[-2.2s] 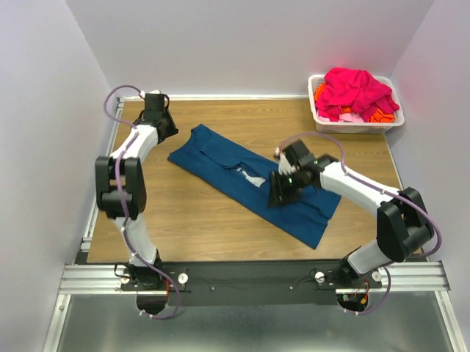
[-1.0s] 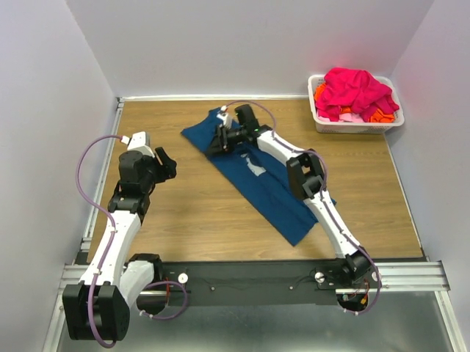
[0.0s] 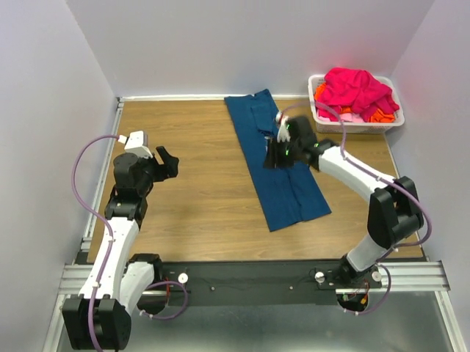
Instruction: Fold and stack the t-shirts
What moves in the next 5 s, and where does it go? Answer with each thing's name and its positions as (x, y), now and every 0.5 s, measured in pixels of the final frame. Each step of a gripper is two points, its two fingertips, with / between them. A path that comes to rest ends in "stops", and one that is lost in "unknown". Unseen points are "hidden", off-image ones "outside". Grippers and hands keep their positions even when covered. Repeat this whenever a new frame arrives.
dark blue t-shirt: (275, 162) (275, 162) (261, 163) (261, 163) (261, 163) (261, 163) (261, 163) (261, 163) (261, 163) (255, 178) (250, 177)
robot's left gripper: (157, 161)/(177, 158) (154, 159)/(177, 156) (163, 163)/(186, 161) (214, 201)/(233, 202) (224, 215)/(236, 217) (223, 220)/(237, 223) (222, 222)/(236, 226) (230, 224)/(234, 226) (234, 226)/(234, 226) (227, 245)/(227, 245) (229, 219)/(229, 219)
robot's right gripper: (264, 165)/(271, 164) (266, 220)/(270, 218) (229, 220)/(236, 217) (286, 214)/(298, 214) (296, 224)/(303, 224) (294, 224)/(294, 224) (294, 224)/(294, 224) (294, 224)/(294, 224) (294, 224)/(294, 224) (290, 241)/(290, 241) (283, 218)/(283, 218)

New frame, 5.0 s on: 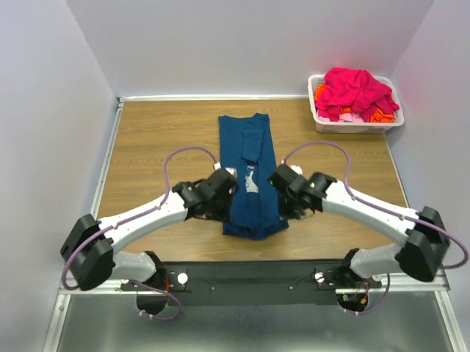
dark blue t-shirt: (250, 177) (250, 165) (250, 160) (249, 159) (249, 159) (248, 161) (247, 163) stops
robot's left gripper: (229, 219)/(229, 219) (220, 160)/(220, 160) (218, 157)/(218, 157) (214, 154)/(225, 155) (241, 178)/(243, 178) (240, 195)/(242, 195) (235, 200)/(238, 201) (230, 194)/(233, 194) (225, 205)/(227, 204) (202, 183)/(218, 181) (196, 189)/(214, 189)
robot's right gripper: (283, 218)/(283, 218) (283, 158)/(283, 158) (280, 160)/(280, 160) (276, 157)/(281, 157) (256, 169)/(258, 169) (251, 160)/(253, 160) (251, 136)/(255, 136) (256, 192)/(259, 193) (269, 198)/(271, 201) (276, 181)/(286, 184) (281, 202)/(291, 202)

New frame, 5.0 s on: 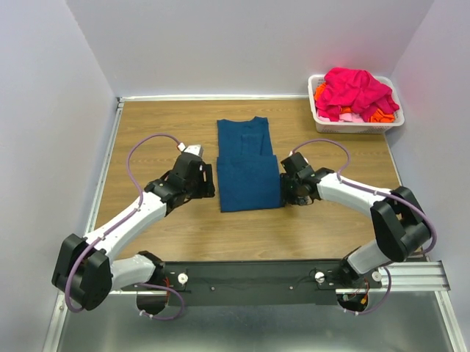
dark blue t-shirt: (249, 166) (249, 166) (249, 166) (249, 166) (249, 166) (249, 170) (250, 191) (249, 201) (247, 191) (247, 187) (247, 186)
robot's left gripper: (196, 189)/(214, 189) (204, 197)/(222, 198) (209, 199)/(227, 201) (216, 206)/(230, 208) (219, 208)/(227, 210) (224, 209)/(224, 209) (229, 256)/(229, 256) (231, 215)/(231, 215) (218, 175)/(218, 175) (219, 168)/(219, 168) (209, 166)/(221, 166)
robot's right gripper: (281, 202)/(291, 202) (278, 204)/(287, 204) (280, 205)/(280, 205) (280, 205)/(280, 205) (280, 205)/(280, 205) (279, 205)/(279, 205) (271, 253)/(271, 253) (276, 207)/(276, 207) (280, 168)/(280, 168) (277, 162)/(277, 162) (270, 160)/(280, 160)

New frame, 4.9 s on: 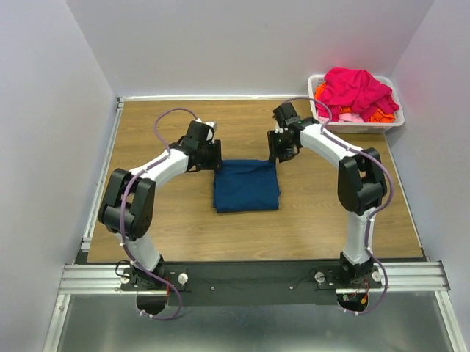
dark blue t-shirt: (247, 186) (247, 186) (247, 186) (247, 185) (249, 185) (250, 185) (251, 185) (252, 186) (252, 186) (288, 183) (300, 182)
robot's left gripper: (212, 166)/(222, 166) (226, 163)/(228, 163) (226, 160)/(227, 160) (231, 162)/(234, 161) (220, 207)/(222, 205) (197, 168)/(210, 166) (165, 163)/(188, 160) (156, 156)/(182, 154) stops
robot's right gripper: (270, 161)/(279, 161) (262, 159)/(268, 160) (260, 159)/(264, 162) (260, 157)/(264, 160) (265, 198)/(268, 204) (228, 190)/(231, 194) (222, 195)/(226, 201) (266, 169)/(272, 170) (276, 186)/(282, 187) (313, 182)/(313, 182) (288, 157)/(303, 156)

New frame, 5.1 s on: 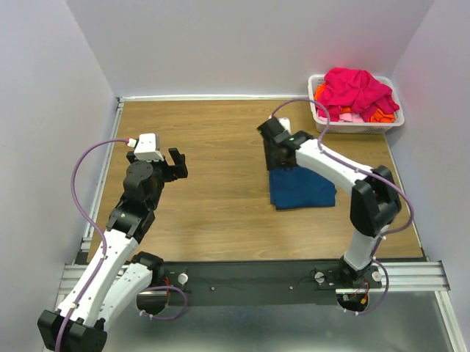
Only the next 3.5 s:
dark blue t-shirt: (301, 182) (308, 180) (330, 175) (354, 164) (359, 155) stops
robot's left gripper: (156, 156)/(182, 154) (156, 156)/(182, 154) (156, 156)/(182, 154) (156, 156)/(182, 154) (156, 156)/(183, 155) (157, 156)/(183, 155) (154, 156)/(180, 154) (130, 161)/(158, 156)
robot's right gripper: (275, 166)/(290, 164) (269, 189)/(278, 187) (310, 185)/(310, 185) (328, 168)/(328, 168) (335, 160)/(335, 160) (324, 159)/(340, 149) (320, 133)/(349, 132) (360, 163)/(388, 171)

